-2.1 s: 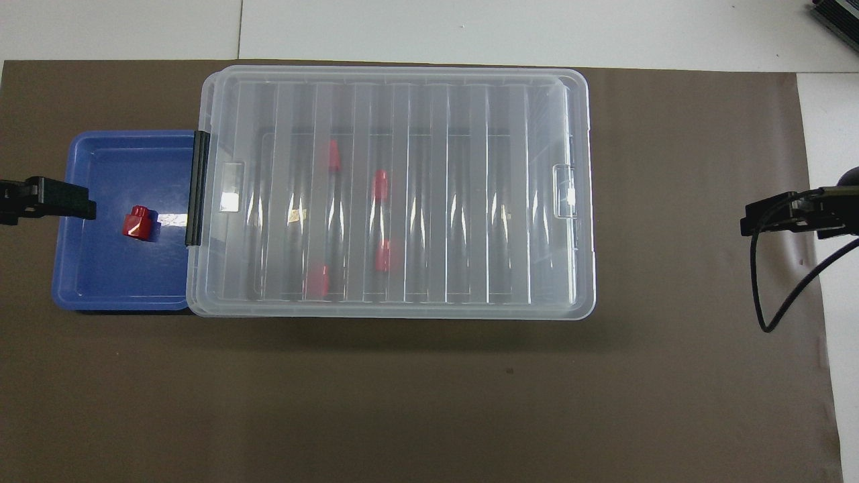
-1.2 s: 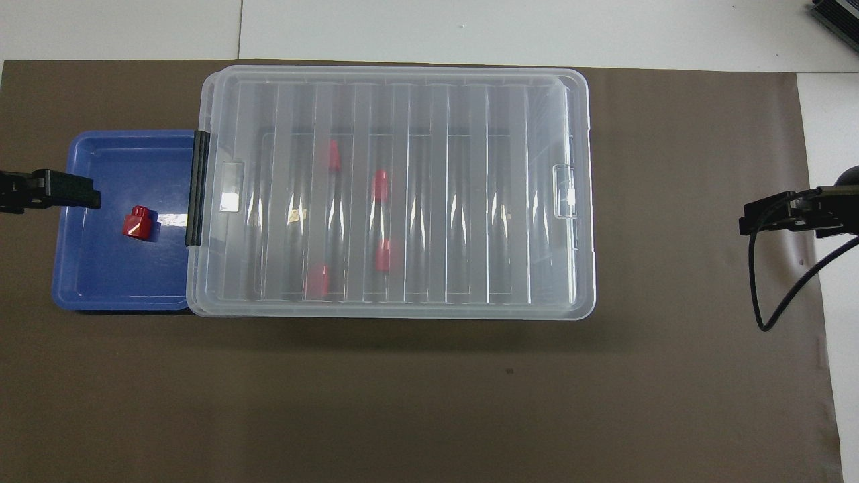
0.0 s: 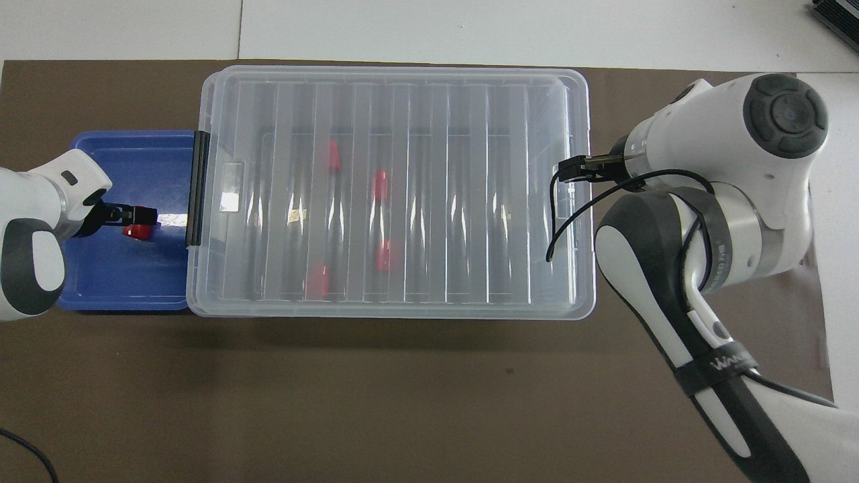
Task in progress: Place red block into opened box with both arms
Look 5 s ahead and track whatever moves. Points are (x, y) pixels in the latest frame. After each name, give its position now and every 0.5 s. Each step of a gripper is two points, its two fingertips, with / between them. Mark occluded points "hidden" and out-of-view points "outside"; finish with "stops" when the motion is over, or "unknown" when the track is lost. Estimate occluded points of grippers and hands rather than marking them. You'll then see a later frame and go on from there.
red block: (137, 223) (137, 223) (137, 223) (133, 219) (126, 207) (151, 198) (213, 191) (264, 201) (297, 207) stops
clear ribbed plastic lid: (393, 192) (394, 192) (427, 191) (463, 191) (495, 192) (517, 193) (535, 193) stops
robot's left gripper: (148, 215)/(97, 213) (158, 221)/(110, 219) (155, 221)/(121, 219) (145, 218)/(127, 217) (121, 203)/(101, 203) (154, 189)/(132, 193) (223, 181)/(201, 186) (272, 191)/(253, 197) (304, 199)/(287, 203) (311, 201)/(294, 205) (321, 198)/(281, 208)
robot's right gripper: (625, 173)/(570, 175) (632, 169)/(578, 173) (659, 165)/(604, 168) (696, 166)/(640, 169) (729, 166)/(671, 172) (752, 163)/(692, 173) (774, 161)/(714, 173) (789, 168)/(725, 175) (832, 223)/(761, 216) (810, 228)/(739, 221) (821, 230)/(749, 222)

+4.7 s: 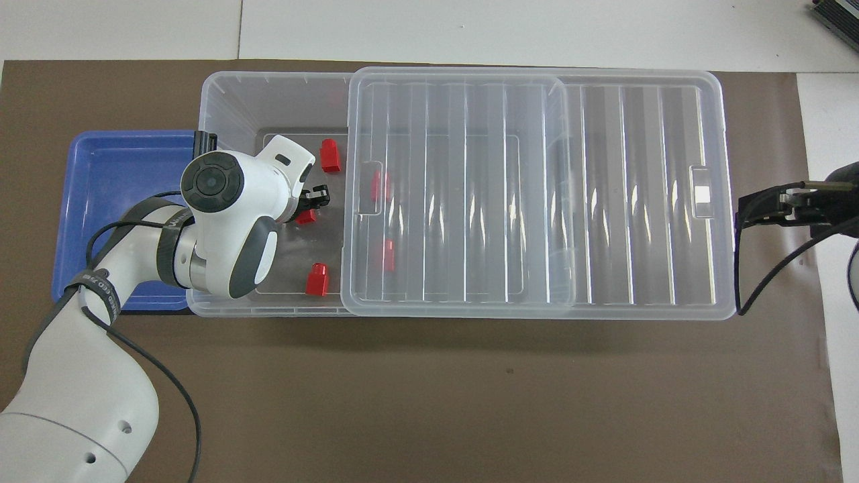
clear ribbed plastic lid: (538, 193) (538, 193) (538, 193) (538, 193) (538, 193) (538, 193) (538, 193) (538, 193) (538, 193) (512, 192) (459, 192)
robot's left gripper: (314, 200)/(291, 206) (321, 195)/(276, 210) (299, 194)/(249, 212) (250, 185)/(189, 206) (154, 187)/(80, 206) (87, 201)/(10, 210) (42, 214)/outside (47, 214)/outside (47, 214)/outside stops
robot's right gripper: (812, 229)/(741, 220) (838, 230)/(763, 224) (833, 230)/(759, 224) (832, 231)/(757, 225) (837, 231)/(762, 225) (843, 230)/(768, 224) (844, 217)/(769, 214) (821, 181)/(802, 183) (754, 159)/(753, 159) (702, 150)/(702, 150) (647, 152)/(646, 152)

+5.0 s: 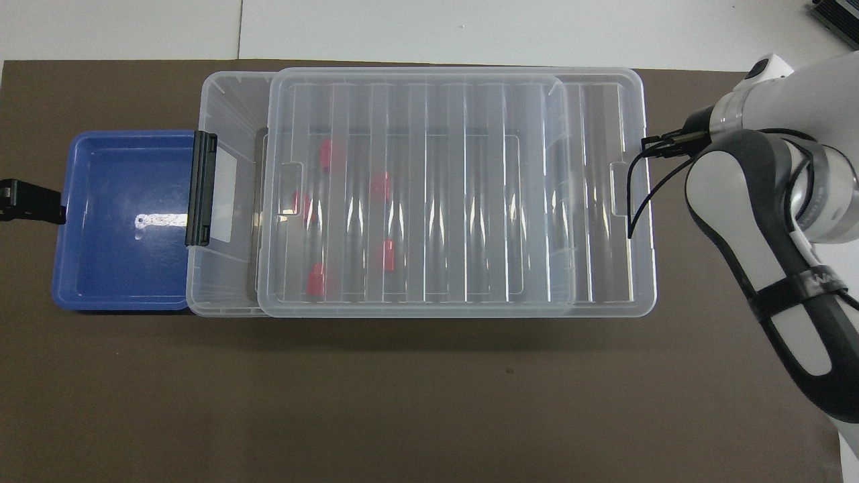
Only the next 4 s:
clear ribbed plastic lid: (456, 192) (417, 192) (407, 192) (401, 192) (394, 192) stops
robot's right gripper: (644, 152)/(643, 152) (604, 158)/(603, 158) (596, 159)/(596, 159) (589, 161)/(589, 161) (586, 162)/(585, 162) (596, 164)/(586, 164) (707, 165)/(651, 170) (813, 235)/(739, 230) (820, 244)/(746, 239)

